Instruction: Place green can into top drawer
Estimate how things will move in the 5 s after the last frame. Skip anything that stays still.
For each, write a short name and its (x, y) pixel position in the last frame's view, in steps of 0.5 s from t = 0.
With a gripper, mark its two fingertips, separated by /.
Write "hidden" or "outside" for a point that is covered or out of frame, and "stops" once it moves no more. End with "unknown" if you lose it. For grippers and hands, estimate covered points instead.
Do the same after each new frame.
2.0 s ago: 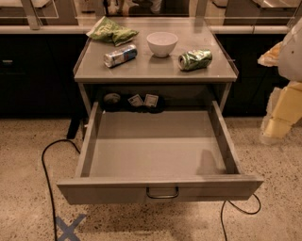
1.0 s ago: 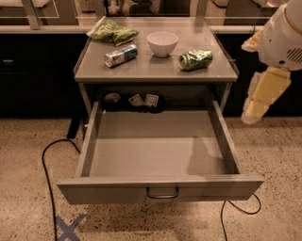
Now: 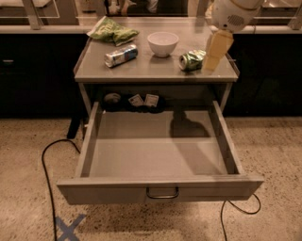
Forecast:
robot gripper with yellow fingers: (207, 72)/(205, 62) (202, 67)/(200, 56) (202, 64)/(201, 53) (198, 63)/(197, 52) (191, 64)/(191, 52) (191, 69)/(191, 55) (191, 75)/(192, 58) (194, 76)/(195, 60) (202, 79)/(203, 62) stops

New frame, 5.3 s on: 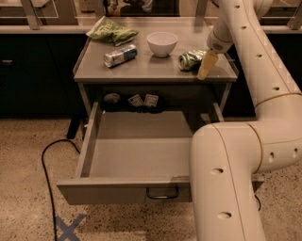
green can: (195, 60) (195, 60) (195, 60) (195, 60) (189, 62) (187, 63) (186, 64) (185, 62) (184, 60) (184, 59) (187, 65)
robot gripper with yellow fingers: (201, 78)/(202, 60) (199, 79)/(201, 61) (195, 80)/(196, 62) (194, 80)/(195, 61) (193, 80)/(194, 62) (193, 79)/(194, 63) (193, 79)/(194, 64) (192, 78)/(193, 63) (190, 75)/(192, 61) (190, 75)/(192, 61) (193, 82)/(194, 68)

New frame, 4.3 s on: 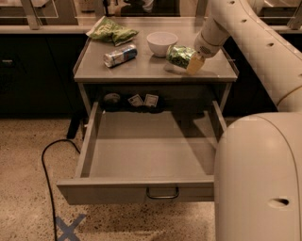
green can: (183, 57) (186, 63) (188, 69) (190, 83) (189, 106) (187, 111) (176, 118) (166, 126) (165, 132) (162, 139) (162, 142)
robot gripper with yellow fingers: (189, 72)/(191, 59) (192, 80)/(194, 65) (195, 87)/(196, 72) (197, 102)/(198, 86) (196, 124)/(196, 108) (194, 128)/(194, 112) (183, 134)/(184, 118) (173, 141)/(174, 126) (171, 147)/(173, 132) (170, 154)/(171, 139) (169, 156)/(171, 141)

